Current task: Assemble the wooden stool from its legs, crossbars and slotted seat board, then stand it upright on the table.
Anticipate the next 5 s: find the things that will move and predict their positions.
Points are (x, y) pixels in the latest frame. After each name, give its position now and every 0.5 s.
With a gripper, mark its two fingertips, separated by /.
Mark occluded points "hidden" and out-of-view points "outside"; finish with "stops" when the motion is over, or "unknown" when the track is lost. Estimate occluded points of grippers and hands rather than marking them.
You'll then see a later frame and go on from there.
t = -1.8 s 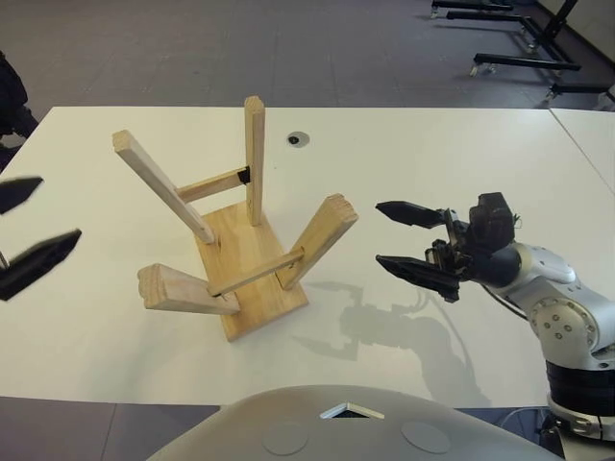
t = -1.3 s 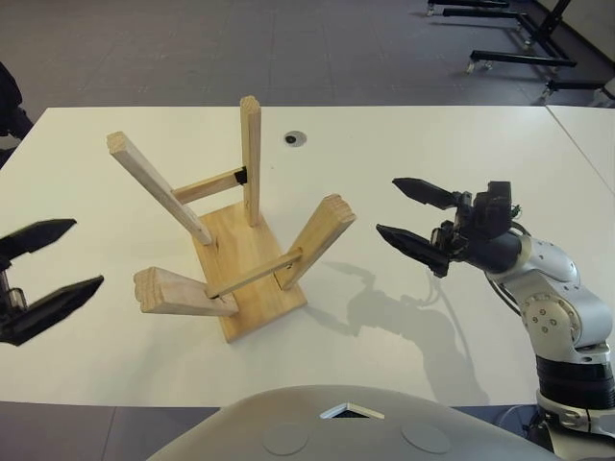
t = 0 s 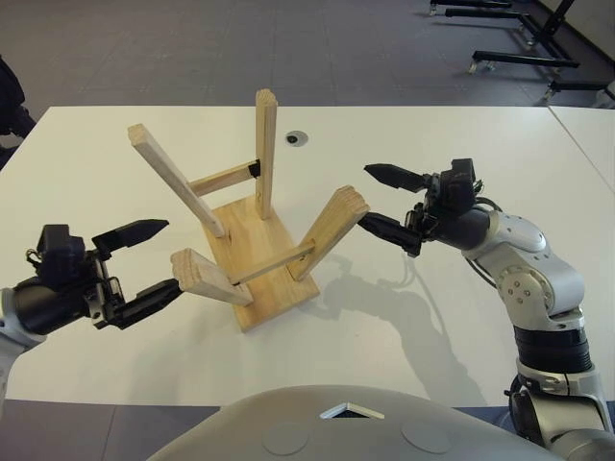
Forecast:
wooden stool: (256, 228) (282, 225) (287, 228) (287, 229) (287, 229) (287, 227) (285, 224) (291, 218) (309, 202) (323, 190) (323, 190)
left gripper: (169, 222)/(185, 282) (167, 188)/(191, 244) (170, 193)/(195, 246) (117, 152)/(162, 202) (200, 136)/(231, 198) (242, 119)/(270, 184) (188, 128)/(226, 177) (139, 167)/(178, 200) (179, 187)/(211, 222) (217, 199)/(242, 236) (249, 213)/(265, 251)
right gripper: (364, 167)/(352, 216) (338, 214)/(350, 274) (367, 205)/(378, 264) (405, 161)/(412, 217) (343, 168)/(362, 242) (345, 120)/(391, 201) (381, 93)/(422, 166) (357, 175)/(346, 240) (386, 190)/(371, 243) (392, 215)/(375, 259) (350, 228)/(345, 267)

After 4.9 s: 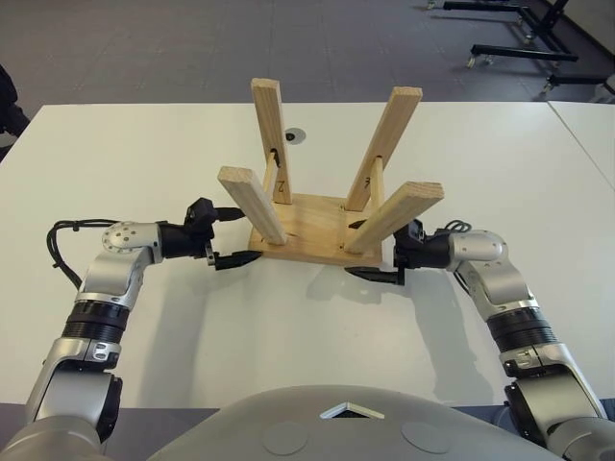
wooden stool: (323, 190) (322, 191) (315, 206) (315, 245) (321, 267) (327, 266) (333, 280) (330, 271) (326, 263) (339, 263) (357, 270)
left gripper: (247, 212)/(263, 253) (258, 218)/(271, 243) (255, 234)/(264, 250) (238, 265)/(244, 284) (218, 291)/(224, 320) (202, 308)/(214, 351) (231, 308)/(248, 356) (232, 294)/(247, 340) (233, 281)/(246, 323) (235, 275)/(249, 320) (238, 275)/(253, 326)
right gripper: (349, 226)/(344, 269) (354, 235)/(349, 259) (361, 250)/(352, 266) (370, 270)/(363, 278) (389, 279)/(385, 291) (415, 281)/(416, 314) (414, 300)/(414, 336) (403, 311)/(397, 340) (391, 322)/(381, 343) (407, 325)/(398, 345) (435, 329)/(429, 348)

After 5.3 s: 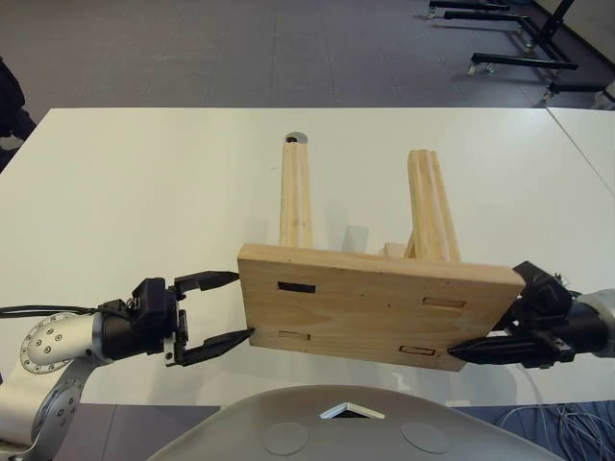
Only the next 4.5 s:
wooden stool: (368, 274) (404, 264) (379, 216) (364, 220) (385, 237) (389, 241) (384, 235) (352, 187) (310, 131) (295, 116)
left gripper: (240, 276)/(256, 329) (212, 236)/(235, 283) (215, 242)/(237, 288) (209, 229)/(231, 273) (209, 223)/(229, 267) (216, 227)/(236, 271) (218, 223)/(237, 268) (223, 210)/(240, 254) (235, 195)/(256, 234) (243, 183)/(268, 219)
right gripper: (452, 331)/(447, 351) (519, 293)/(526, 281) (474, 236)/(475, 219) (471, 252)/(477, 230) (490, 291)/(507, 282) (478, 304)/(524, 301) (431, 337)/(460, 352) (362, 287)/(367, 301) (318, 199)/(304, 212) (311, 179)/(295, 198)

